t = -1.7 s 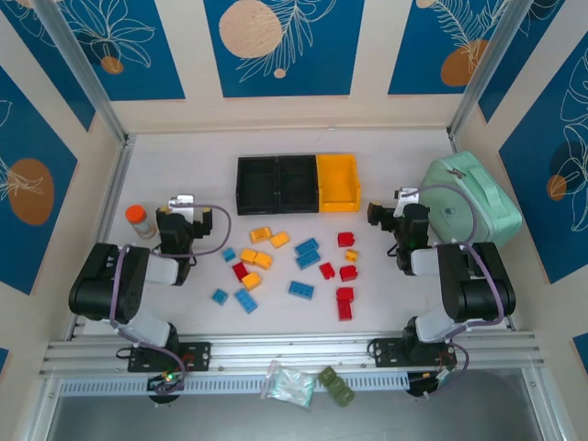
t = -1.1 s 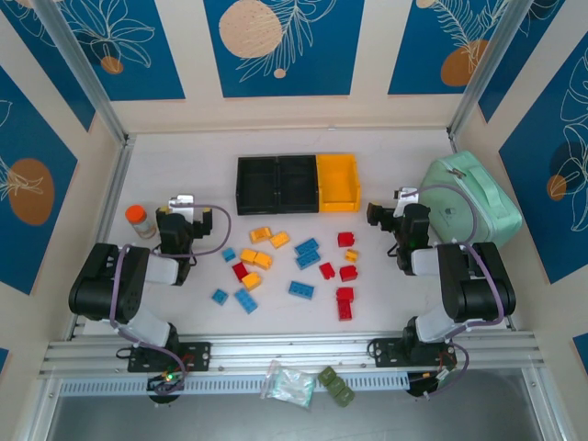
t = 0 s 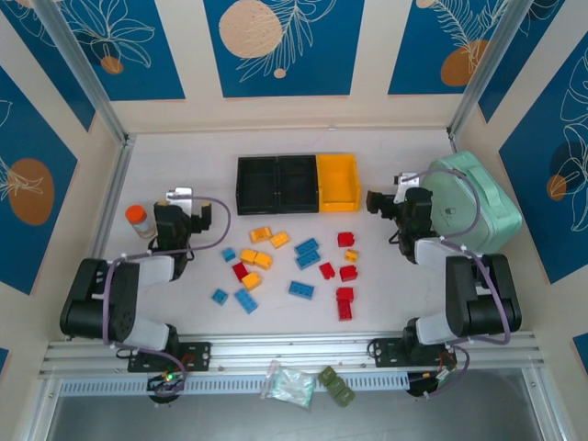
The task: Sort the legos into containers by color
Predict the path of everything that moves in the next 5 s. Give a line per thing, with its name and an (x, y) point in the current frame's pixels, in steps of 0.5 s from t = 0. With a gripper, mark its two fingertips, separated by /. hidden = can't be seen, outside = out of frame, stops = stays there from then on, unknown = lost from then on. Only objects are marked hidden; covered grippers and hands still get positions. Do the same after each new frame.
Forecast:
red lego brick: (345, 239) (345, 239) (345, 239) (344, 236) (342, 231) (341, 219) (340, 205) (340, 193) (342, 190) stops
robot's left gripper: (169, 203)/(202, 204) (168, 193)/(198, 182) (213, 235)/(234, 225) (237, 258)/(260, 251) (241, 259)/(264, 253) (249, 254)/(272, 249) (252, 255)/(275, 250) (250, 254)/(274, 250) (248, 256)/(270, 251) (246, 262)/(268, 258) (242, 268)/(264, 263)
robot's right gripper: (375, 193)/(406, 193) (392, 171)/(413, 185) (348, 214)/(368, 222) (337, 238)/(356, 240) (339, 232)/(349, 233) (335, 193)/(345, 194) (336, 189)/(346, 190) (333, 186)/(349, 188) (339, 196)/(357, 198) (324, 230)/(343, 230) (297, 255)/(326, 247)

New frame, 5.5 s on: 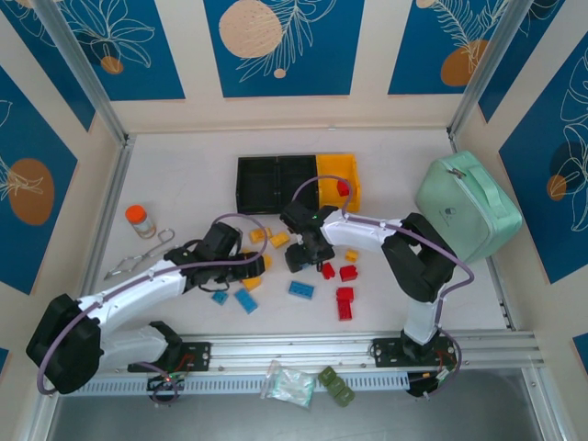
long blue lego brick: (308, 259) (304, 249) hidden hidden hidden (294, 197) stops
robot's left gripper: (239, 271)/(260, 267) (239, 271)/(260, 266) (241, 269)/(262, 264) (240, 269)/(262, 264) (240, 269)/(262, 264) (231, 271)/(253, 265) (224, 269)/(247, 264) (237, 255)/(260, 254) (245, 238)/(272, 237) (248, 236)/(270, 233) (249, 236)/(266, 233)
robot's right gripper: (299, 266)/(319, 257) (298, 250)/(316, 242) (291, 196)/(308, 189) (290, 196)/(306, 186) (289, 199)/(307, 187) (289, 197)/(309, 185) (298, 209)/(322, 201) (308, 241)/(332, 236) (311, 248)/(336, 245) (314, 251)/(338, 248) (316, 246)/(341, 244)

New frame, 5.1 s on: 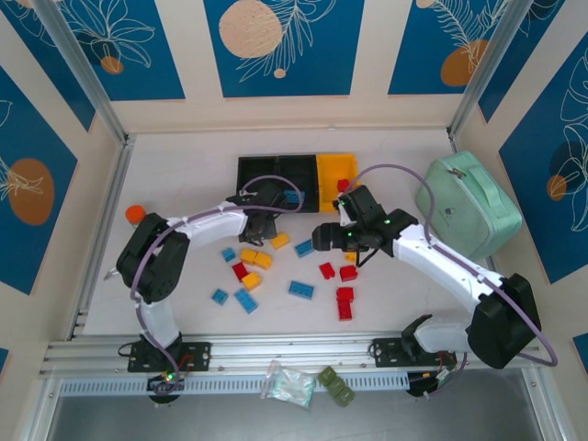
small yellow lego brick: (351, 255) (351, 255) (351, 255) (351, 255) (351, 255) (351, 255) (351, 255) (348, 249) (324, 225) (281, 200) (256, 195)
robot's left gripper: (250, 234)/(266, 231) (251, 218)/(268, 216) (250, 195)/(267, 193) (246, 196)/(264, 194) (245, 196)/(267, 193) (249, 203)/(272, 202) (251, 239)/(273, 240) (246, 250)/(268, 249) (232, 259)/(254, 254) (209, 271)/(231, 261) (206, 276)/(228, 266)
robot's right gripper: (319, 242)/(343, 241) (323, 235)/(346, 237) (318, 239)/(341, 242) (318, 239)/(342, 241) (319, 239)/(342, 241) (337, 243)/(362, 250) (342, 247)/(366, 256) (348, 252)/(357, 255) (325, 221)/(334, 223) (277, 201)/(286, 201) (250, 189)/(259, 189)

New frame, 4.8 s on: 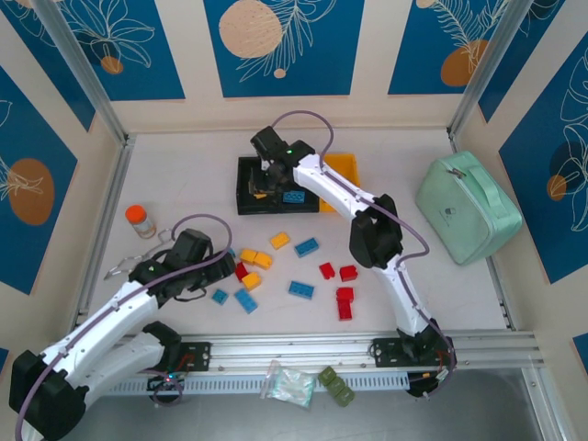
red lego brick: (348, 273) (348, 273) (348, 273) (348, 273) (348, 273) (348, 273) (347, 269) (344, 250) (338, 203) (334, 190) (330, 190)
robot's left gripper: (207, 274)/(229, 264) (206, 278)/(227, 267) (212, 276)/(233, 266) (238, 271)/(256, 265) (261, 275)/(279, 273) (270, 276)/(288, 276) (270, 276)/(289, 276) (271, 273)/(290, 273) stops
robot's right gripper: (258, 191)/(266, 191) (247, 196)/(261, 196) (249, 196)/(265, 195) (284, 215)/(304, 213) (331, 253)/(354, 251) (343, 272)/(364, 271) (344, 271)/(357, 271) (341, 245)/(353, 246) (335, 197)/(346, 198) (331, 188)/(344, 190) (328, 185)/(345, 188)

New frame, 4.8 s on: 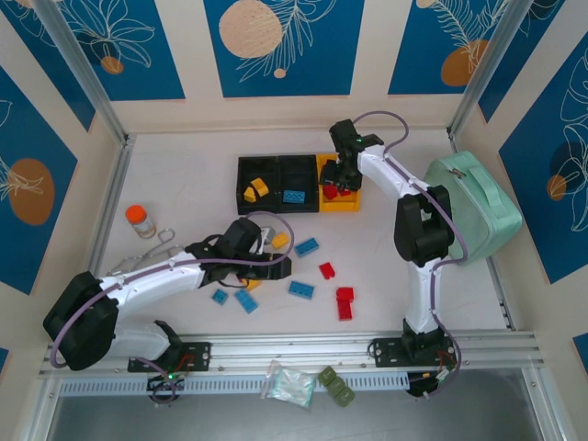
small red lego brick: (327, 270) (327, 270) (327, 270) (327, 270) (326, 269) (325, 267) (330, 228) (333, 190) (332, 176) stops
robot's left gripper: (271, 271)/(290, 270) (272, 269)/(290, 269) (265, 278)/(283, 277) (265, 280)/(284, 279) (265, 282)/(284, 281) (266, 282)/(285, 281) (267, 283)/(286, 281) (271, 277)/(289, 276) stops
robot's right gripper: (328, 185)/(345, 188) (331, 203)/(349, 205) (328, 257)/(347, 255) (321, 269)/(340, 266) (322, 273)/(338, 270) (322, 268)/(330, 267) (328, 236)/(336, 235) (332, 185)/(339, 186) (330, 175)/(338, 176) (327, 177)/(343, 178) (334, 199)/(352, 200)

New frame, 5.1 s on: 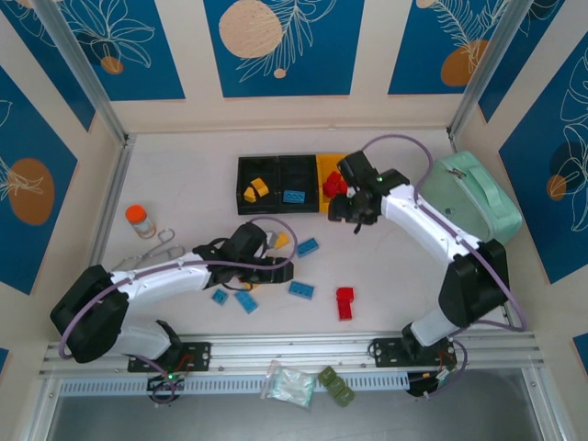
red lego brick: (345, 294) (345, 294) (344, 294) (340, 283) (334, 238) (338, 198) (339, 194) (342, 194) stops
robot's left gripper: (272, 275)/(291, 274) (275, 278)/(294, 277) (275, 279)/(294, 279) (275, 280)/(294, 280) (271, 274)/(290, 274) (268, 272)/(288, 272) (267, 271)/(287, 271) (267, 272)/(287, 272) (267, 273)/(287, 272) (266, 277)/(285, 277) (259, 291)/(279, 291)
robot's right gripper: (337, 216)/(357, 217) (340, 276)/(363, 278) (336, 292)/(355, 293) (335, 284)/(347, 284) (329, 233)/(340, 233) (334, 195)/(345, 197) (335, 190)/(345, 191) (334, 191)/(350, 192) (332, 194)/(350, 195) (338, 231)/(358, 232) (341, 293)/(362, 292)

